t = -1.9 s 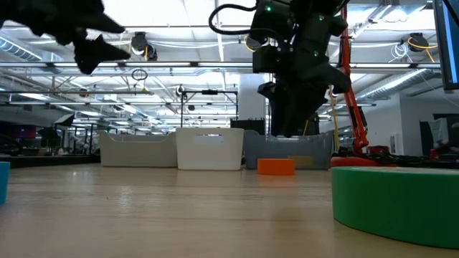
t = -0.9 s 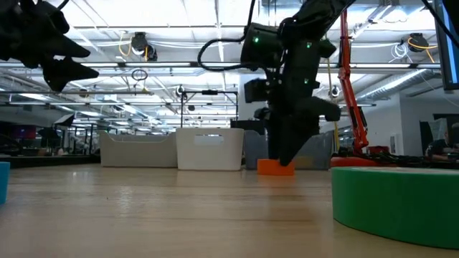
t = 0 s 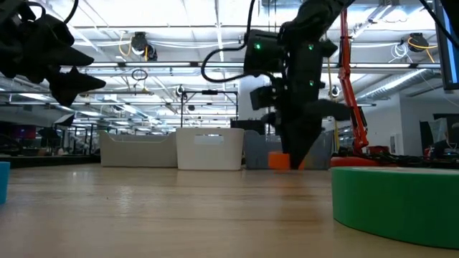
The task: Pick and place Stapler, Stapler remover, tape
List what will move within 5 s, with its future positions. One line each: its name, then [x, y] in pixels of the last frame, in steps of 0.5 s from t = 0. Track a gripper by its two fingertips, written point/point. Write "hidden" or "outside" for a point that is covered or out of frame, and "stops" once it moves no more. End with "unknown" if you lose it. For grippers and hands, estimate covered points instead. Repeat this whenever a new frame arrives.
orange tape roll: [286, 161] [263, 91] [260, 117] [268, 139] [273, 155] [273, 159] stops
robot's right gripper: [294, 168]/[292, 168] [265, 97]/[264, 97] [259, 120]/[259, 120] [269, 147]/[268, 147] [270, 157]/[269, 157] [273, 158]/[272, 158] [271, 144]/[270, 144] [278, 74]/[275, 78] outside/[314, 7] outside/[320, 19] [369, 88]/[339, 113]

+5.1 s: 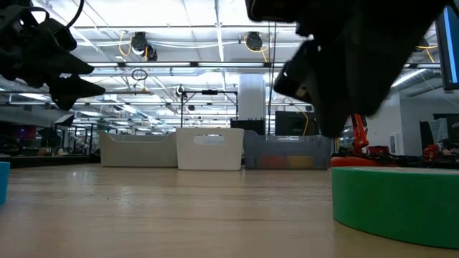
green tape roll: [415, 206] [415, 206] [414, 197] [412, 177] [303, 69] [269, 66] [286, 107] [304, 139] [304, 142] [306, 150] [307, 153]
robot's right gripper: [375, 112]/[344, 133] [377, 150]/[340, 162] [400, 186]/[356, 193] [386, 206]/[364, 206] [291, 79]/[289, 83] [260, 68]/[260, 69] [287, 112]/[287, 112] [301, 141]/[301, 140] [298, 143]/[298, 142] [301, 152]/[300, 151] [303, 152]/[298, 148]

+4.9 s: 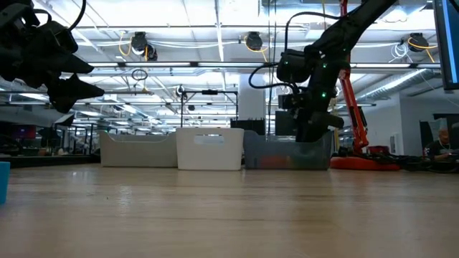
blue tape roll: [1, 183] [1, 183] [1, 183] [1, 183] [1, 183] [1, 183] [1, 183] [2, 184] [2, 185] [6, 182] [13, 185]
robot's left gripper: [103, 93]/[92, 72] [103, 92]/[93, 70] [108, 72]/[99, 43] [107, 45]/[94, 11] [100, 48]/[93, 12] [82, 70]/[84, 33] outside outside outside outside [44, 130]/[45, 128]
robot's right gripper: [302, 153]/[298, 150] [295, 115]/[292, 111] [293, 51]/[294, 57] [314, 62]/[316, 73] [334, 44]/[333, 57] [357, 28]/[351, 42] [360, 24]/[353, 37] [360, 25]/[354, 38] [360, 25]/[354, 38] [360, 25]/[354, 38] [358, 37]/[353, 50]

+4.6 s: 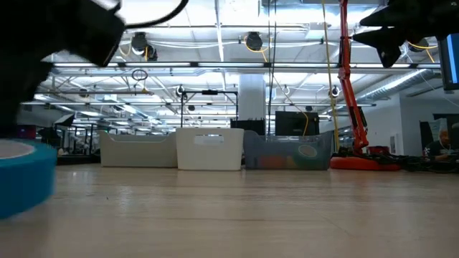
blue tape roll: [9, 179] [15, 186] [21, 193] [23, 196] [23, 196] [23, 176] [136, 115] [260, 26] [281, 10] [277, 15] [277, 18]
robot's left gripper: [2, 139]/[2, 138] [41, 124]/[43, 121] [51, 117]/[55, 104] [49, 121]/[57, 104] [7, 177]/[20, 156] [8, 196]/[15, 189] [113, 154]/[117, 150] [272, 30]/[275, 24] [274, 26]/[276, 21] [272, 30]/[273, 25] [271, 32]/[273, 28]
robot's right gripper: [360, 25]/[354, 38] [358, 40]/[352, 53] [354, 40]/[349, 53] [354, 41]/[349, 54] [354, 41]/[349, 54] [354, 42]/[349, 54] [356, 40]/[350, 53] outside/[351, 15] outside/[319, 22] [299, 6]/[291, 25] [282, 4]/[274, 24]

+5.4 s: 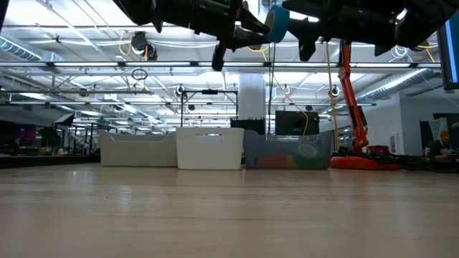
blue tape roll: [277, 24] [277, 24] [278, 23] [278, 44] [278, 65] [263, 94] [258, 121] [270, 140] [278, 149] [279, 152] [279, 153]
robot's left gripper: [271, 37]/[273, 33] [270, 38]/[272, 34] [270, 39]/[273, 32] [251, 72]/[259, 54] [200, 100]/[209, 87] [190, 71]/[196, 60] [149, 59]/[149, 46] [124, 47]/[122, 32] [120, 72]/[116, 58] [118, 85]/[111, 71] [117, 85]/[111, 70]
robot's right gripper: [281, 6]/[275, 19] [279, 11]/[277, 15] [280, 10]/[279, 13] [277, 28]/[276, 31] [277, 61]/[276, 63] [257, 84]/[257, 86] [257, 120]/[257, 120] [273, 142]/[273, 143] [279, 149]/[279, 149] [278, 151]/[278, 151] [270, 118]/[271, 120]

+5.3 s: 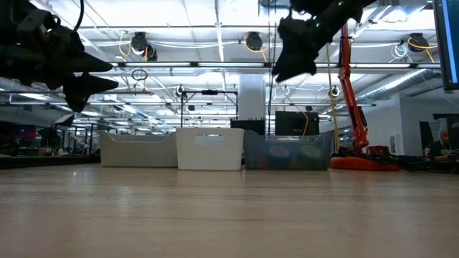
robot's left gripper: [117, 85]/[112, 70] [117, 71]/[107, 57] [117, 71]/[107, 57] [117, 71]/[107, 58] [118, 73]/[108, 62] stops
robot's right gripper: [272, 77]/[276, 83] [297, 62]/[300, 69] [335, 63]/[334, 75] [350, 55]/[347, 68] [350, 91]/[352, 100] [350, 89]/[350, 96] [348, 82]/[348, 89] stops

